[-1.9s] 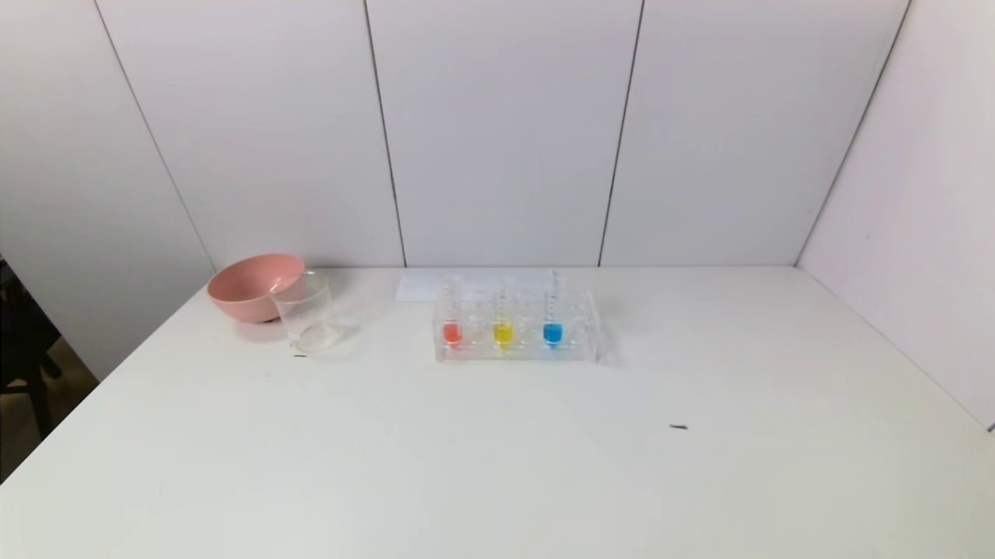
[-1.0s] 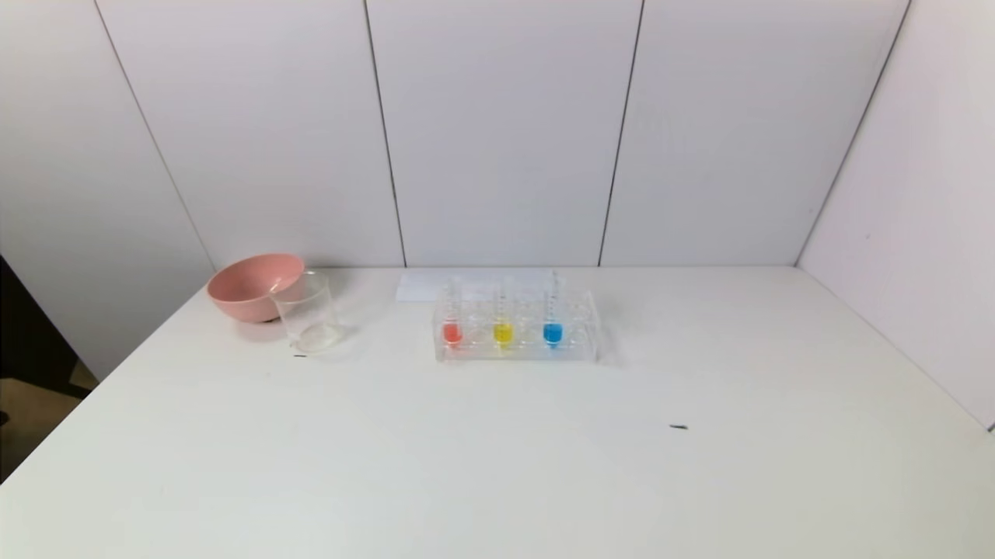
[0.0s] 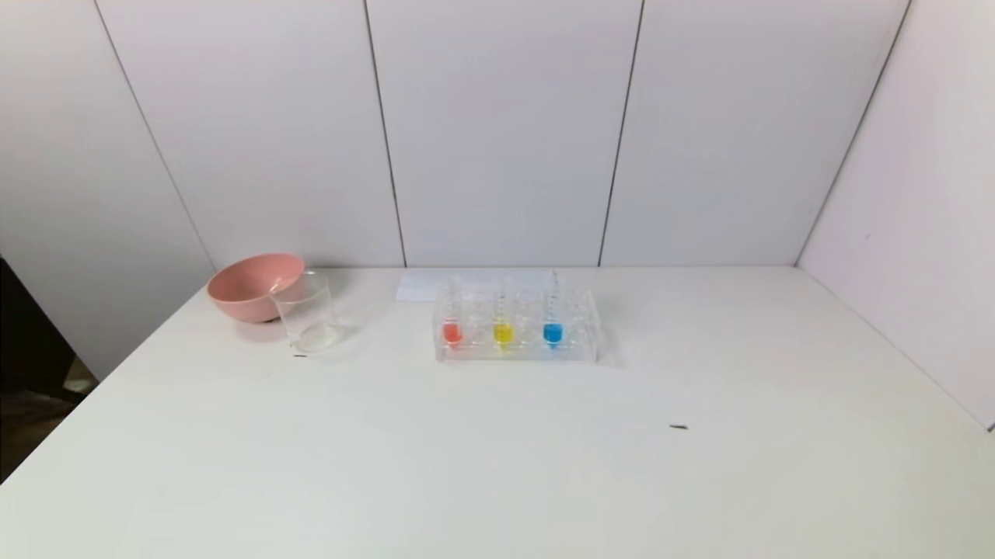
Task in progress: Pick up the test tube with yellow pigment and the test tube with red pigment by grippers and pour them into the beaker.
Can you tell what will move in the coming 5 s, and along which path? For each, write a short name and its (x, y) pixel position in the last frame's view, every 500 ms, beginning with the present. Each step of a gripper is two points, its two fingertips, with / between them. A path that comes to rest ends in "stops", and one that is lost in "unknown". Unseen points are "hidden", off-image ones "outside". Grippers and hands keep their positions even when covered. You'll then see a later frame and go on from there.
robot's left gripper: outside outside outside outside/(7, 371) (27, 218)/(140, 231) (145, 183)/(235, 194) (211, 216)/(288, 222) (287, 236)/(354, 243) (338, 245)/(405, 250) (376, 266)/(441, 275) (406, 279)/(470, 288)

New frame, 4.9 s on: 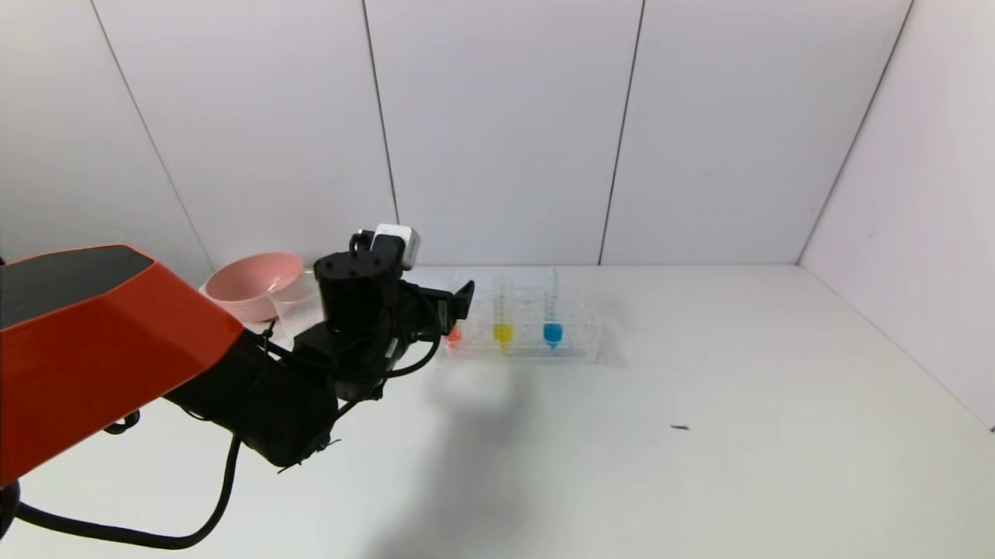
test tube with red pigment: (451, 315) (451, 315) (451, 315) (451, 315) (451, 315) (451, 314) (446, 300) (433, 270) (400, 242) (327, 228) (251, 216)
robot's left gripper: (403, 277)/(468, 287) (412, 287)/(475, 296) (414, 293)/(477, 303) (418, 297)/(477, 307) (440, 301)/(461, 304) (444, 301)/(458, 303) (440, 279)/(454, 281) (430, 253)/(445, 255) (398, 225)/(414, 228) (325, 214)/(342, 216) (238, 199)/(256, 200)

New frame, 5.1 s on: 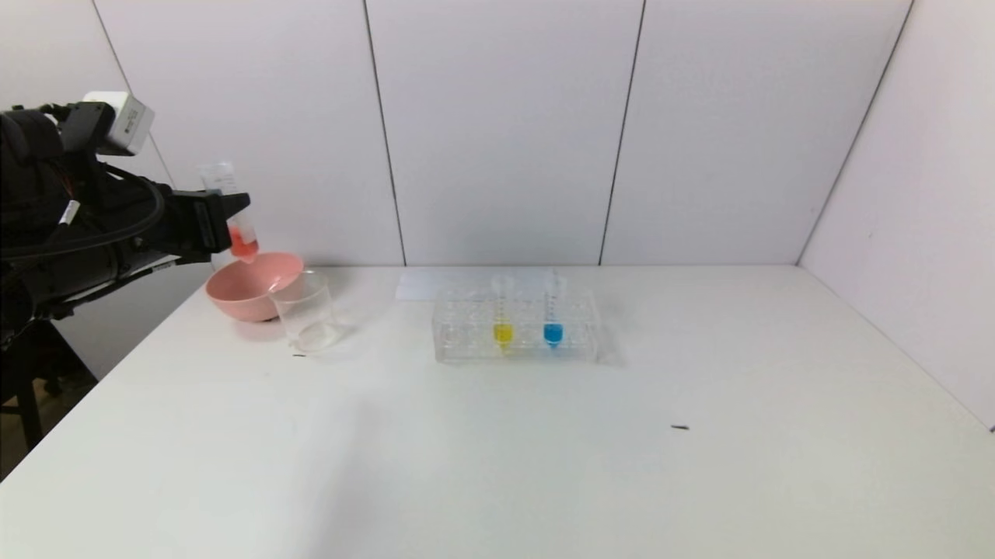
test tube with red pigment: (230, 213) (188, 221) (173, 236) (171, 243) (183, 258) (184, 274) (181, 269) (190, 276) (201, 279) (209, 279) (212, 281)
robot's left gripper: (223, 199)/(241, 200) (177, 209)/(196, 210) (163, 224)/(181, 225) (163, 230)/(181, 231) (179, 246)/(196, 250) (180, 261)/(195, 268) (180, 252)/(194, 261) (192, 261)/(203, 271) (211, 262)/(221, 274) (217, 266)/(226, 277) (220, 272)/(229, 283)

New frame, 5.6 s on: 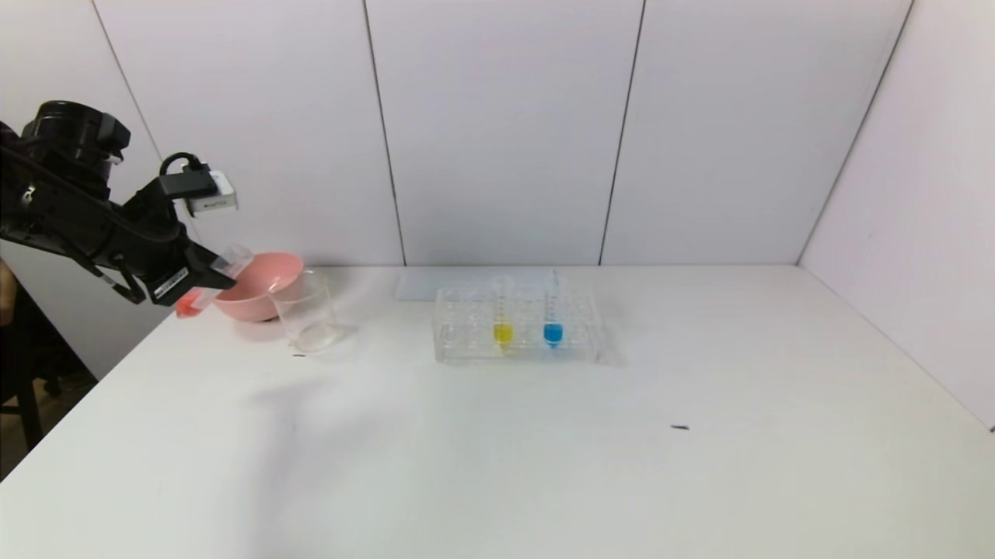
test tube with red pigment: (215, 283) (212, 279) (214, 281) (217, 283) (223, 283) (228, 282) (230, 281) stops
robot's left gripper: (221, 269)/(228, 281) (222, 267)/(227, 280) (222, 271)/(225, 284) (227, 274)/(230, 287) (236, 274)/(238, 287) (240, 273)/(242, 286) (244, 273)/(245, 287) stops

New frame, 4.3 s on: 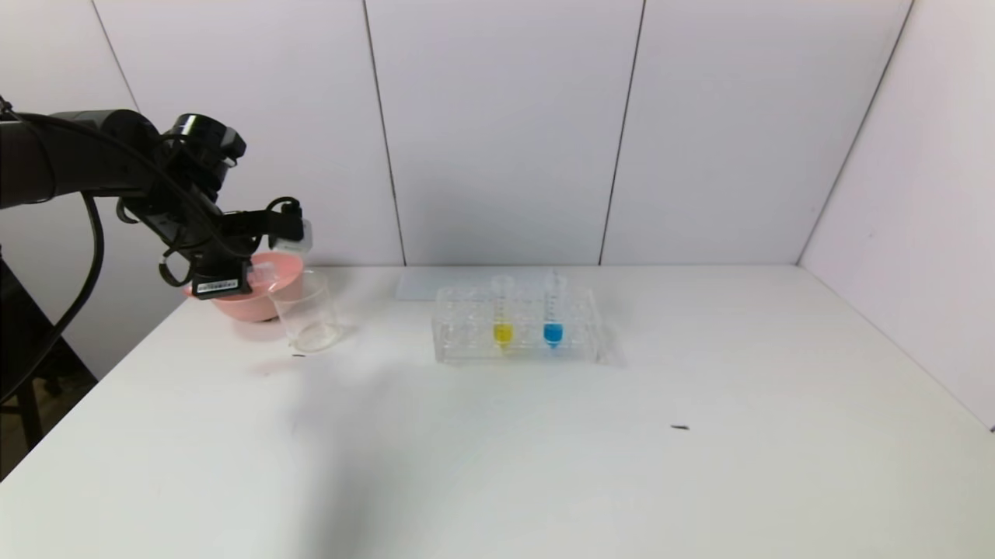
test tube with red pigment: (232, 279) (233, 277) (233, 274) (231, 271) (230, 269) (229, 265) (229, 262) (229, 262) (229, 261) (224, 259) (207, 248)
robot's left gripper: (247, 273)/(248, 287) (246, 273)/(246, 287) (247, 269)/(247, 283) (248, 268)/(248, 283) (247, 265)/(246, 279) (246, 262)/(244, 276) (247, 260)/(245, 275) (245, 259)/(243, 274) (245, 258)/(243, 273) (241, 253)/(239, 268) (228, 242)/(231, 257)

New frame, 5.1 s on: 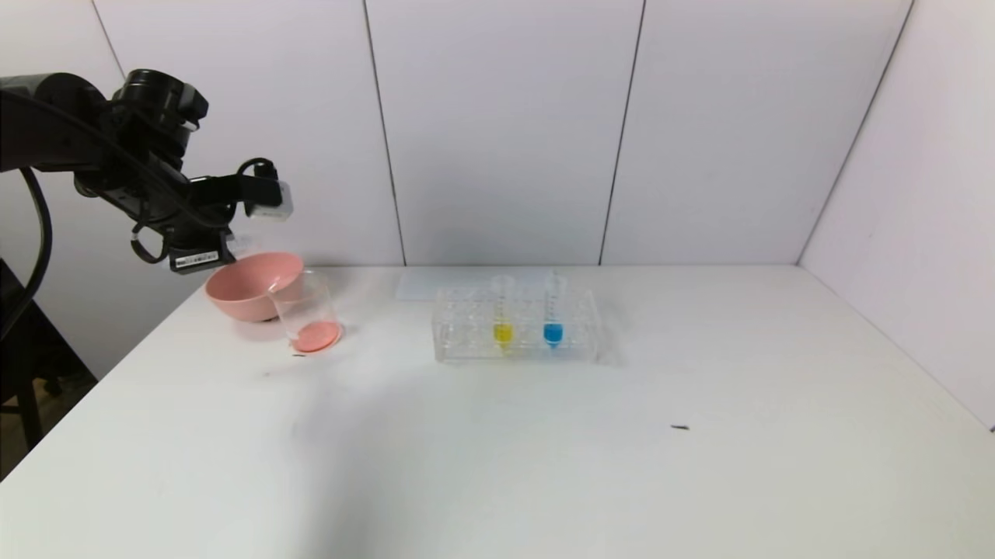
test tube with red pigment: (205, 247) (217, 231) (229, 216) (235, 212) (237, 216) (240, 230) (243, 248) (244, 260) (251, 272) (263, 285) (262, 287)
robot's left gripper: (228, 240)/(231, 255) (223, 237)/(230, 249) (230, 209)/(242, 217) (234, 187)/(248, 191) (231, 202)/(245, 203) (231, 221)/(244, 222) (236, 240)/(249, 240) (238, 250)/(250, 250) (235, 256)/(248, 256) (219, 252)/(261, 251) (210, 241)/(264, 241)

